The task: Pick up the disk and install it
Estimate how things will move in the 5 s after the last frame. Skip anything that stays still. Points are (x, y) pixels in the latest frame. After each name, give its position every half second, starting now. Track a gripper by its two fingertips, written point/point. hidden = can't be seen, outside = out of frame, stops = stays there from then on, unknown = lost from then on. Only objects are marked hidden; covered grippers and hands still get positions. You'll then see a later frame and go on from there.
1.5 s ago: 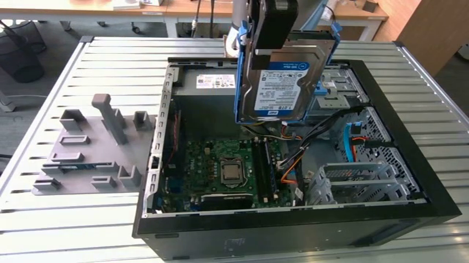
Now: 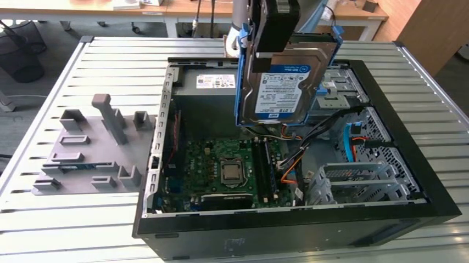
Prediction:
hard disk in blue caddy: (281, 82) (283, 86) (285, 90) (286, 94) (287, 98) (288, 102) (294, 107) (304, 109) (305, 109) (306, 110) (309, 114)
gripper: (257, 57)/(260, 70) (258, 62)/(261, 76) (259, 64)/(262, 78) (259, 66)/(262, 81) (260, 70)/(263, 85) (261, 76)/(265, 92) (263, 82)/(266, 98) (274, 83)/(279, 100) (278, 83)/(282, 100) (278, 84)/(282, 100) (279, 88)/(284, 105)

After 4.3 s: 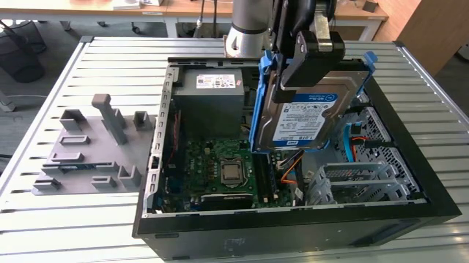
hard disk in blue caddy: (306, 109) (308, 113) (310, 116) (311, 120) (315, 122) (318, 124) (322, 126) (328, 127) (335, 129) (341, 130) (346, 131)
gripper: (278, 83)/(282, 100) (279, 86)/(283, 103) (280, 91)/(284, 108) (281, 94)/(286, 112) (286, 95)/(291, 112) (289, 96)/(294, 114) (290, 100)/(296, 118) (294, 103)/(300, 121) (306, 104)/(312, 122) (312, 105)/(319, 123) (317, 106)/(325, 123)

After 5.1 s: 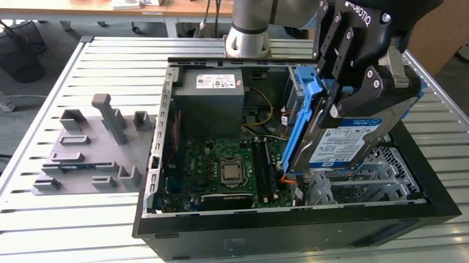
hard disk in blue caddy: (347, 131) (352, 131) (353, 131) (353, 131) (354, 132) (356, 132) (361, 133) (368, 134) (375, 134) (381, 135) (386, 136)
gripper: (319, 106)/(326, 124) (325, 107)/(332, 124) (325, 107)/(332, 125) (325, 107)/(333, 125) (325, 107)/(333, 125) (327, 107)/(334, 125) (332, 108)/(339, 126) (338, 109)/(345, 126) (346, 110)/(355, 127) (354, 111)/(362, 128) (359, 112)/(368, 130)

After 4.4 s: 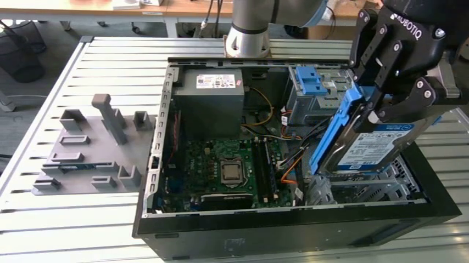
hard disk in blue caddy: (380, 135) (385, 136) (389, 137) (394, 138) (397, 139) (398, 140) (397, 141) (396, 142) (394, 144) (393, 145) (391, 147)
gripper: (353, 111)/(361, 128) (358, 112)/(367, 129) (364, 114)/(373, 131) (370, 115)/(380, 132) (372, 115)/(382, 132) (373, 116)/(382, 133) (373, 117)/(383, 134) (372, 119)/(381, 136) (370, 121)/(379, 138) (369, 123)/(378, 139) (367, 125)/(376, 141)

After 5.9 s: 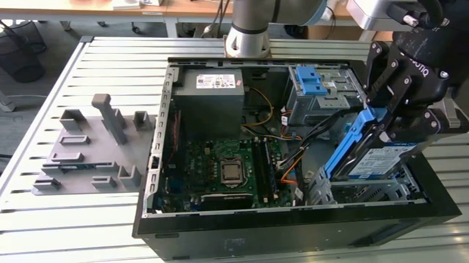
hard disk in blue caddy: (388, 150) (387, 151) (386, 153) (384, 155) (383, 156) (382, 157) (381, 159) (379, 160) (378, 162) (377, 163) (375, 165)
gripper: (365, 128)/(373, 144) (364, 129)/(372, 146) (362, 131)/(371, 147) (361, 132)/(369, 149) (360, 134)/(368, 150) (359, 136)/(367, 152) (358, 138)/(366, 154) (357, 139)/(364, 155) (356, 141)/(363, 157) (354, 143)/(362, 159) (353, 145)/(360, 161)

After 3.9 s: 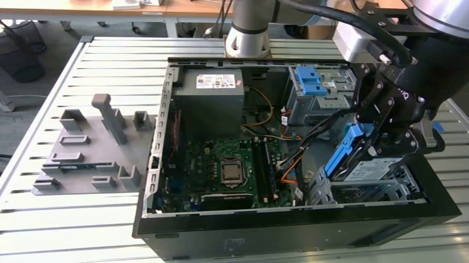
hard disk in blue caddy: (378, 161) (377, 163) (376, 164) (374, 166) (373, 167) (372, 169) (371, 170) (370, 171) (368, 173) (367, 174) (363, 178)
gripper: (356, 141)/(363, 157) (355, 143)/(362, 159) (353, 145)/(360, 160) (352, 146)/(359, 162) (351, 148)/(358, 164) (350, 150)/(356, 166) (348, 152)/(355, 168) (347, 154)/(354, 169) (346, 155)/(353, 171) stops

